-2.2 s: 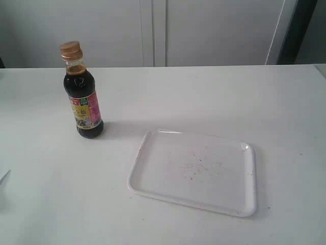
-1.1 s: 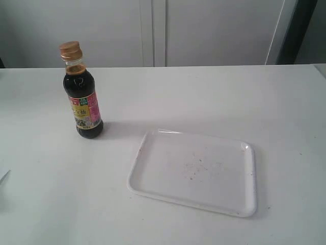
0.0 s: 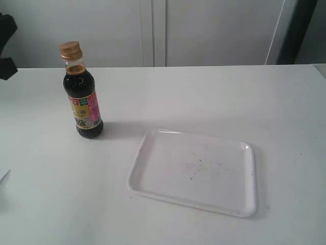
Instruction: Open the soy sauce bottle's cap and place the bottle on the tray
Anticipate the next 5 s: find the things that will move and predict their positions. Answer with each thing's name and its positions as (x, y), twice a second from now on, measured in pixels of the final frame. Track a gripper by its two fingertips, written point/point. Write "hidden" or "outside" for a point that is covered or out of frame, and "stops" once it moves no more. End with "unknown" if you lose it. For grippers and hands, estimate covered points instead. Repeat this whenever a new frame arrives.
robot's left gripper: (4, 2)/(16, 3) outside (56, 7)/(92, 7) (68, 18)/(102, 18) (77, 40)/(108, 40) (81, 56)/(112, 59) (85, 66)/(115, 70) (78, 70)/(108, 76) (80, 83)/(109, 90) (80, 77)/(109, 83) (89, 72)/(108, 77)

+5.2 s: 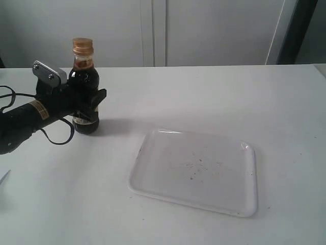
robot's right gripper: outside outside outside outside outside outside (309, 47)/(309, 47) (177, 70)/(177, 70) (99, 66)/(99, 66) (89, 61)/(89, 61) (85, 56)/(85, 56)

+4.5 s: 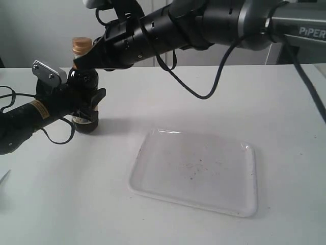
robot's right gripper: (89, 61)/(89, 61) (85, 56)/(85, 56) (84, 55)/(84, 55) (86, 52)/(86, 52) (87, 55)/(87, 55) (88, 42)/(88, 42) (99, 25)/(99, 25) (90, 33)/(90, 33) (142, 76)/(142, 76) (212, 62)/(212, 62) (261, 80)/(261, 80)

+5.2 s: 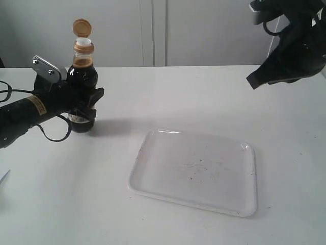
soy sauce bottle with orange flip cap: (82, 86) (95, 80) (107, 74) (136, 76) (168, 86) (187, 99) (191, 118) (189, 125) (188, 129) (185, 132) (184, 132)
robot's left gripper: (90, 69)/(109, 77) (87, 50)/(107, 57) (110, 56)/(130, 64) (149, 59)/(170, 72) (183, 68)/(206, 84) (201, 82)/(226, 99) (203, 100)/(227, 115) (202, 107)/(226, 123) (201, 114)/(224, 133) (197, 115)/(225, 138) (196, 101)/(231, 132)
robot's right gripper: (264, 79)/(264, 79) (285, 77)/(285, 77) (286, 73)/(286, 73) (286, 71)/(286, 71) (286, 70)/(286, 70) (285, 67)/(286, 67) (297, 64)/(297, 64) stops

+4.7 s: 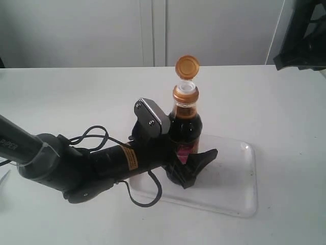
robot's left gripper: (194, 113)/(229, 142) (198, 88)/(235, 119) (198, 62)/(238, 97) (190, 33)/(236, 64) (189, 9)/(239, 42) (171, 7)/(195, 26) (140, 12)/(142, 14) (70, 29)/(72, 30) (8, 46)/(10, 47) outside outside
robot's right gripper: (296, 64)/(296, 64) (296, 64)/(296, 64) (295, 64)/(295, 64) (295, 64)/(295, 64) (295, 62)/(295, 62) (293, 61)/(293, 61) (296, 52)/(296, 52) (296, 55)/(297, 55) (300, 76)/(300, 76) outside outside

